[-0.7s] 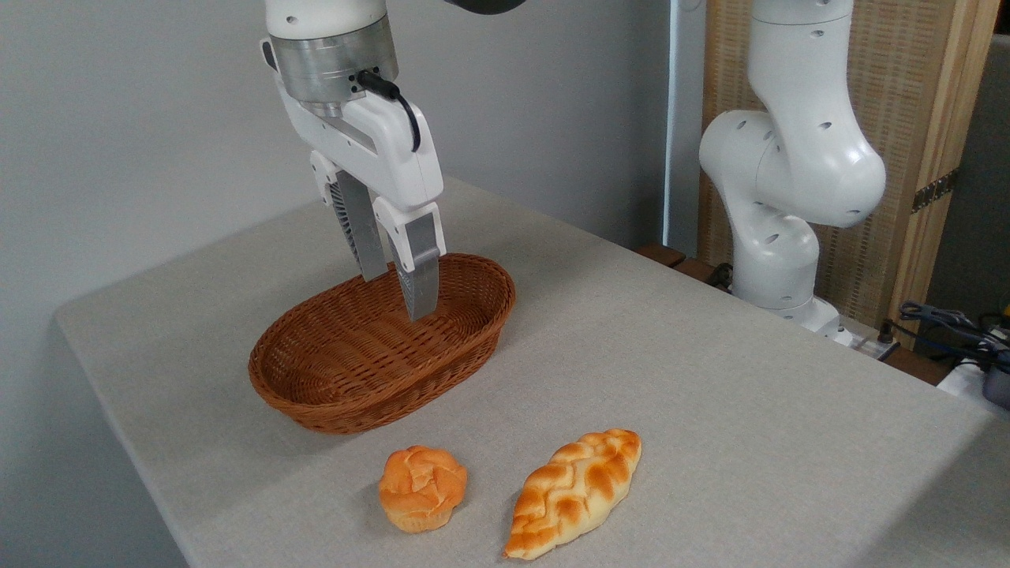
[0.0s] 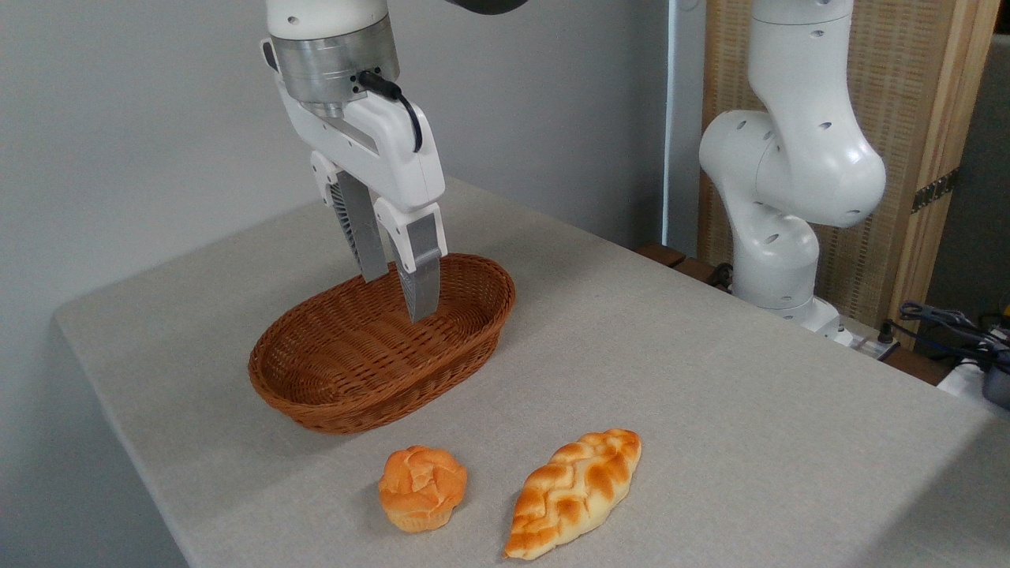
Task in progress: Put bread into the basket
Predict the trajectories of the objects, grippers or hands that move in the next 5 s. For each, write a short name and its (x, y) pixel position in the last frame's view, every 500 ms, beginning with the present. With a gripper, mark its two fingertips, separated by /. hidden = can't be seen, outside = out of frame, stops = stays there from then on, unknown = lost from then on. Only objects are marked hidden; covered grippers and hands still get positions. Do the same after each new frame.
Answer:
round knotted bread roll: (423, 488) (422, 488) (420, 488) (413, 479) (405, 470) (409, 475) (410, 478) (390, 464) (317, 328) (341, 328) (349, 346)
white gripper with grey fingers: (374, 278)/(421, 320) (387, 352)/(439, 396) (400, 426)/(457, 471) (400, 457)/(457, 506) (393, 459)/(445, 509) (400, 466)/(437, 501) (406, 472)/(431, 495) (380, 447)/(412, 478) (311, 314)/(339, 344) (344, 317)/(357, 338) (325, 320)/(351, 359)

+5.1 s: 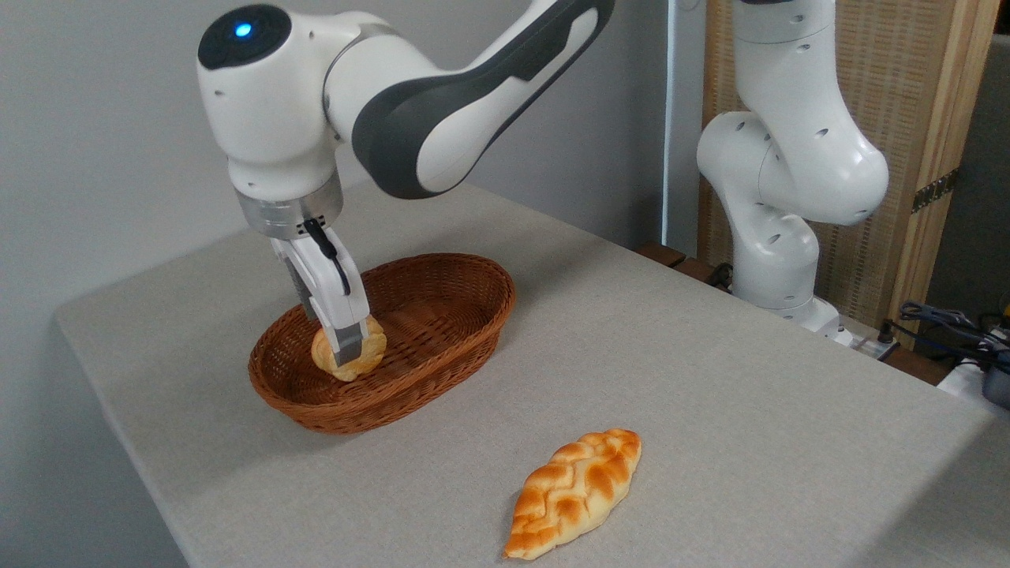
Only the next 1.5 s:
white gripper with grey fingers: (320, 320)/(349, 363) (312, 320)/(350, 376) (341, 287)/(385, 336) (363, 260)/(413, 305)

